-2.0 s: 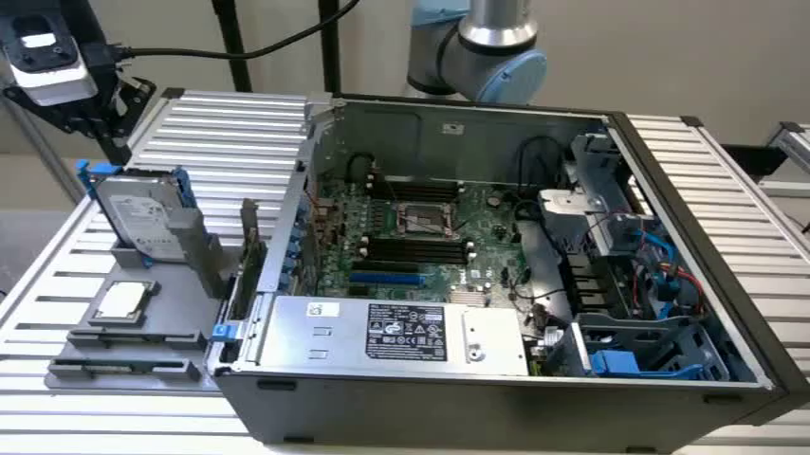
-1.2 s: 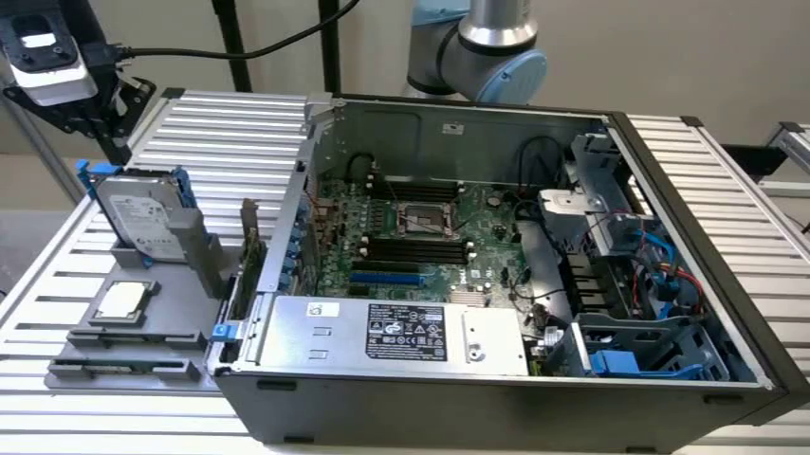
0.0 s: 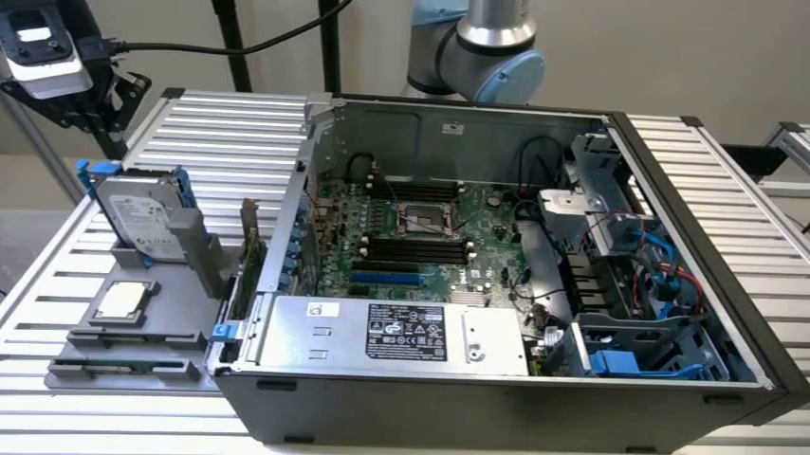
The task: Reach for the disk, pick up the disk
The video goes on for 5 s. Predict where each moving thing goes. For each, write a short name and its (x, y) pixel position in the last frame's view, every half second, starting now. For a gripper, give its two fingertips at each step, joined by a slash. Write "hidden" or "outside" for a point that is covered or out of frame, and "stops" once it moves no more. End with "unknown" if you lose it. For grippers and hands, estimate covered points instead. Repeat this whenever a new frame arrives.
gripper: (119, 154)/(118, 154) (108, 151)/(107, 151) (101, 151)/(101, 151) stops

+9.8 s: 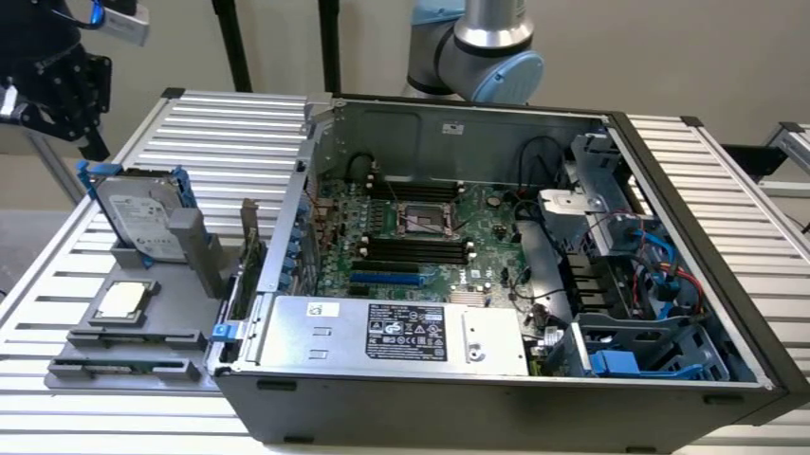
gripper: (99, 157)/(99, 157) (101, 157)/(101, 157) (102, 157)/(102, 158) (103, 157)/(103, 157) (105, 154)/(100, 160) (110, 147)/(94, 166) (114, 147)/(93, 172) (116, 153)/(96, 178) (118, 159)/(99, 184) (121, 165)/(101, 190) (122, 169)/(103, 194)

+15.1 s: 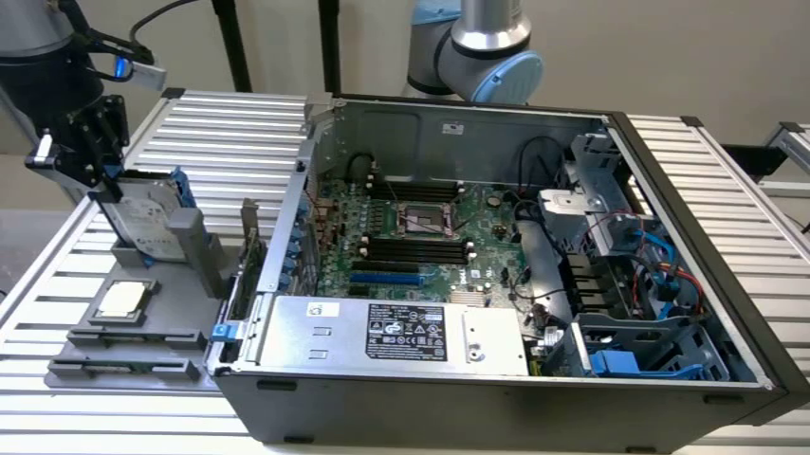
hard disk in blue caddy: (146, 214) (146, 213) (143, 207) (138, 197) (132, 183) (129, 172) (127, 161) (125, 149) (126, 139) (136, 130) (150, 121)
gripper: (122, 187)/(113, 200) (122, 186)/(113, 199) (118, 179)/(109, 192) (111, 167)/(101, 179) (102, 151)/(91, 164) (92, 135)/(80, 148) (84, 121)/(72, 134) (84, 110)/(71, 123) (89, 99)/(76, 112) (98, 88)/(86, 101) (112, 78)/(100, 91)

